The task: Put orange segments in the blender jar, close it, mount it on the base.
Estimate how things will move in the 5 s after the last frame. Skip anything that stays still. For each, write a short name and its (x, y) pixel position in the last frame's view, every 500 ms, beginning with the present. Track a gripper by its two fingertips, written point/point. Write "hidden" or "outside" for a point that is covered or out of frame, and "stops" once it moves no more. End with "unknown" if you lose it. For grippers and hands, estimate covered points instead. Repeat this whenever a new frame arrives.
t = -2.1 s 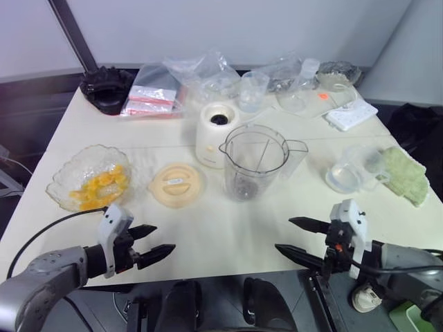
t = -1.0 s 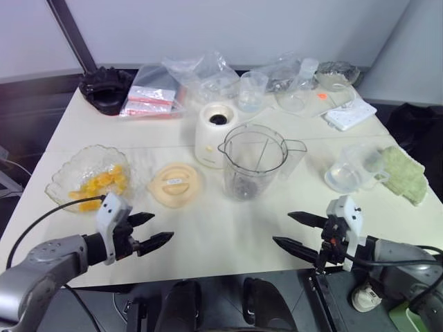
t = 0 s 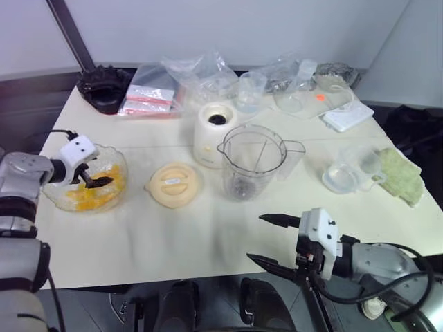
left gripper: (100, 170)/(113, 180) (104, 170)/(115, 183) (105, 171)/(112, 184) (110, 175)/(107, 191) (102, 172)/(112, 185) (101, 172)/(108, 182) (109, 178)/(111, 181) (102, 175)/(101, 179) (93, 168)/(93, 172) (84, 162)/(85, 164) (84, 170)/(88, 175)
right gripper: (258, 216)/(246, 254) (256, 212)/(241, 248) (252, 212)/(236, 246) (256, 209)/(239, 243) (253, 210)/(237, 245) (253, 206)/(237, 241) (253, 205)/(235, 238) (253, 205)/(236, 238) (254, 206)/(238, 239) (255, 207)/(239, 240) (251, 200)/(235, 236)

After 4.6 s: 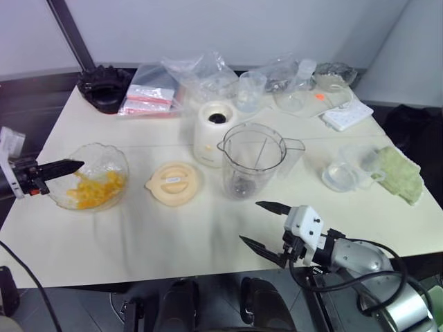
orange segments: (93, 185) (93, 186) (93, 187) (92, 184) (90, 181) (89, 178) (83, 159) (101, 131) (189, 98) (249, 135) (251, 165)
left gripper: (83, 162)/(84, 164) (84, 172)/(89, 177) (86, 183)/(93, 191) (92, 180)/(98, 186) (93, 178)/(97, 182) (93, 177)/(96, 179) (87, 156)/(89, 158) (103, 126)/(106, 129) (192, 93)/(195, 96) (255, 122)/(257, 130) (263, 123)/(263, 141)
right gripper: (255, 203)/(239, 235) (250, 200)/(234, 236) (245, 197)/(230, 237) (244, 196)/(227, 233) (243, 195)/(225, 232) (242, 195)/(223, 231) (243, 192)/(225, 227) (258, 186)/(237, 219) (303, 169)/(275, 196) (324, 161)/(289, 186) (328, 167)/(293, 190)

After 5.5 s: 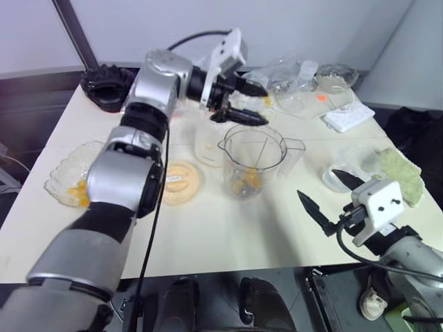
left gripper: (268, 95)/(269, 123) (261, 125)/(257, 152) (261, 116)/(257, 143) (264, 114)/(260, 142) (260, 122)/(255, 148) (257, 127)/(250, 152) (254, 127)/(246, 153) (244, 142)/(227, 167) (241, 119)/(232, 147) (229, 119)/(228, 147) (207, 146)/(214, 172)
right gripper: (331, 169)/(297, 190) (330, 166)/(295, 186) (331, 164)/(295, 184) (330, 161)/(294, 181) (327, 162)/(292, 181) (330, 157)/(293, 176) (346, 134)/(305, 154) (332, 133)/(293, 154) (327, 147)/(291, 166) (317, 156)/(286, 173) (305, 156)/(278, 169)

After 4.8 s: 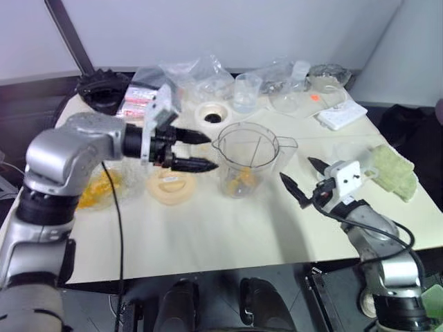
clear plastic measuring cup: (349, 166) (349, 166) (349, 166) (349, 166) (346, 163) (345, 162) (345, 162) (345, 162) (345, 162) (345, 162) (347, 139)
left gripper: (212, 140)/(219, 166) (199, 155)/(206, 182) (198, 156)/(206, 184) (197, 160)/(204, 186) (193, 159)/(202, 184) (193, 160)/(202, 186) (203, 164)/(207, 192) (211, 167)/(212, 198) (209, 172)/(211, 203) (207, 176)/(209, 208) (201, 166)/(204, 196)
right gripper: (307, 158)/(280, 173) (300, 154)/(276, 164) (287, 155)/(279, 162) (287, 157)/(279, 165) (284, 152)/(269, 161) (301, 153)/(274, 164) (362, 172)/(323, 178) (408, 185)/(363, 186) (395, 176)/(363, 179) (383, 166)/(363, 172) (378, 141)/(368, 145)

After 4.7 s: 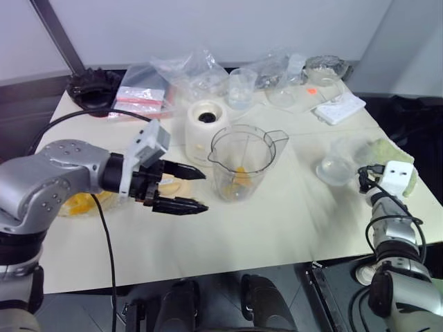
clear plastic measuring cup: (345, 161) (349, 125) (354, 89) (318, 94) (295, 99) (288, 100) (284, 100) (285, 94) (322, 93) (363, 121) (345, 138)
left gripper: (206, 177)/(208, 209) (197, 158)/(201, 187) (188, 140)/(194, 166) (184, 139)/(191, 164) (182, 140)/(189, 165) (183, 141)/(190, 165) (184, 141)/(192, 165) (184, 141)/(192, 165) (183, 137)/(192, 160) (181, 132)/(194, 153) (181, 142)/(194, 162)
right gripper: (375, 165)/(364, 169) (380, 125)/(371, 129) (385, 85)/(378, 89) (351, 83)/(346, 88) (327, 84)/(323, 89) (317, 81)/(313, 87) (312, 77)/(308, 83) (317, 76)/(312, 82) (356, 92)/(349, 96) (391, 127)/(383, 129) (373, 143)/(365, 146)

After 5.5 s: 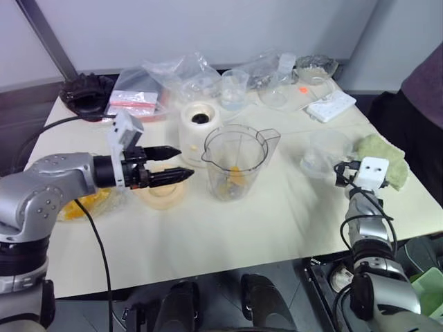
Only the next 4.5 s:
orange segments: (236, 179) (236, 179) (239, 180) (244, 180) stops
clear blender jar: (239, 162) (239, 162) (243, 162) (249, 162) stops
clear plastic measuring cup: (327, 154) (329, 155) (334, 157) (341, 160) stops
peach blender lid: (163, 187) (163, 187) (166, 186) (170, 185) (172, 184) (178, 133) (221, 75) (268, 116) (262, 126) (255, 135)
left gripper: (181, 152)/(195, 172) (170, 152)/(182, 173) (166, 159)/(171, 180) (175, 168)/(175, 188) (178, 174)/(178, 187) (181, 122)/(184, 134) (223, 60)/(226, 77) (272, 101)/(272, 117) (267, 112)/(267, 127) (263, 124)/(261, 138)
right gripper: (356, 160)/(347, 162) (370, 181)/(338, 183) (347, 192)/(314, 202) (312, 186)/(283, 205) (296, 185)/(269, 206) (293, 189)/(267, 208) (301, 188)/(275, 205) (318, 175)/(288, 190) (318, 170)/(287, 186) (318, 166)/(286, 181)

